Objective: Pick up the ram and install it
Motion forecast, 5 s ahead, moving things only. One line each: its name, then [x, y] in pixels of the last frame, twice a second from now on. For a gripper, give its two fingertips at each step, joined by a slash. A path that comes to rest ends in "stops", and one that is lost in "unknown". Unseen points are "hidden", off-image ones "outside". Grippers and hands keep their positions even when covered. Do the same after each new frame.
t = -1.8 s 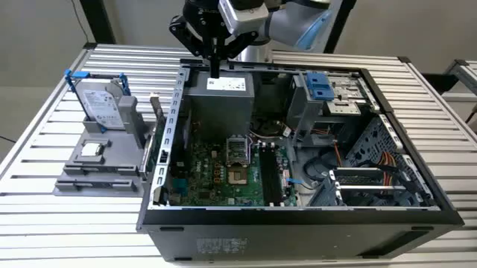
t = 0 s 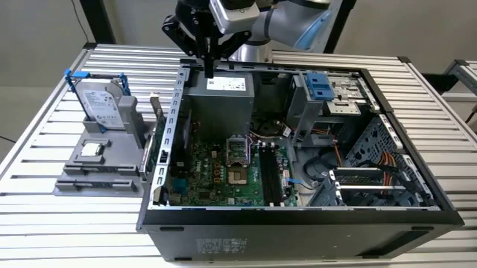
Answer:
gripper: [210, 75]/[210, 75] [206, 75]/[206, 75] [203, 75]/[203, 75] [201, 74]/[201, 74] [199, 74]/[199, 74] [196, 74]/[196, 74] [193, 74]/[193, 74] [190, 74]/[190, 74] [187, 74]/[187, 74] [185, 74]/[185, 74] [182, 74]/[182, 74]

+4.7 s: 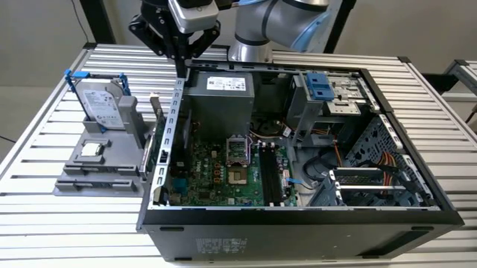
gripper: [184, 74]/[184, 74] [181, 74]/[181, 74] [179, 74]/[179, 74] [177, 74]/[177, 74] [175, 74]/[175, 74] [173, 74]/[173, 74] [171, 74]/[171, 74] [169, 74]/[169, 74] [167, 74]/[167, 74] [165, 74]/[165, 74] [162, 74]/[162, 74]

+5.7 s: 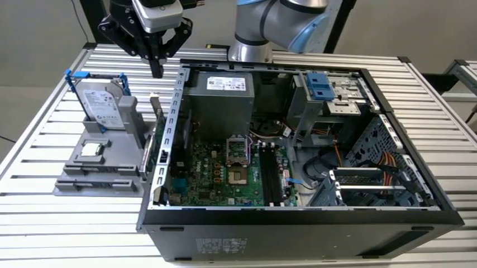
gripper: [159, 74]/[159, 74] [157, 74]/[157, 74] [155, 74]/[155, 74] [153, 74]/[153, 74] [151, 75]/[151, 75] [149, 75]/[149, 75] [147, 75]/[147, 75] [145, 75]/[145, 75] [143, 75]/[143, 75] [141, 75]/[141, 75] [139, 75]/[139, 75]

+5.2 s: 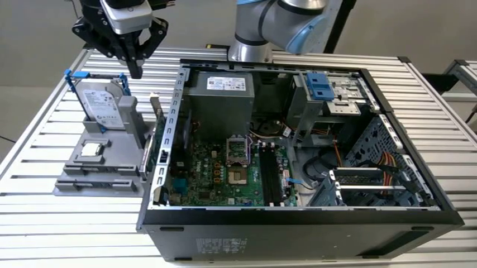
gripper: [138, 75]/[138, 75] [136, 75]/[136, 75] [134, 75]/[134, 75] [132, 75]/[132, 75] [130, 75]/[130, 75] [128, 76]/[128, 76] [126, 76]/[126, 76] [124, 76]/[124, 76] [120, 76]/[120, 76] [115, 76]/[115, 76] [108, 76]/[108, 76]

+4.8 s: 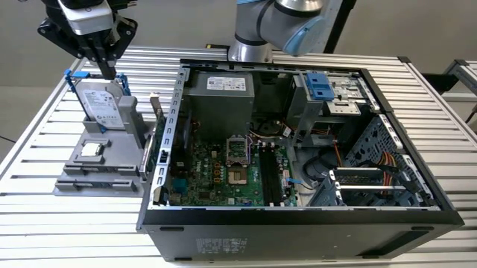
gripper: [111, 76]/[111, 76] [104, 76]/[104, 76] [96, 76]/[96, 76] [87, 76]/[87, 76] [82, 75]/[82, 75] [79, 75]/[79, 75] [77, 75]/[77, 75] [76, 75]/[76, 75] [76, 76]/[76, 76] [74, 79]/[74, 79] [72, 81]/[72, 81]

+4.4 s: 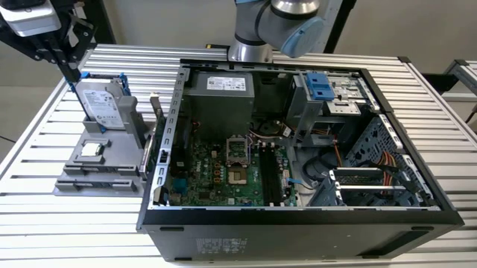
gripper: [75, 78]/[75, 78] [73, 81]/[73, 81] [71, 84]/[71, 84] [69, 87]/[69, 87] [66, 90]/[66, 90] [64, 93]/[64, 93] [62, 97]/[62, 97] [59, 101]/[59, 101] [57, 104]/[57, 104] [56, 107]/[56, 107] [55, 108]/[55, 108]

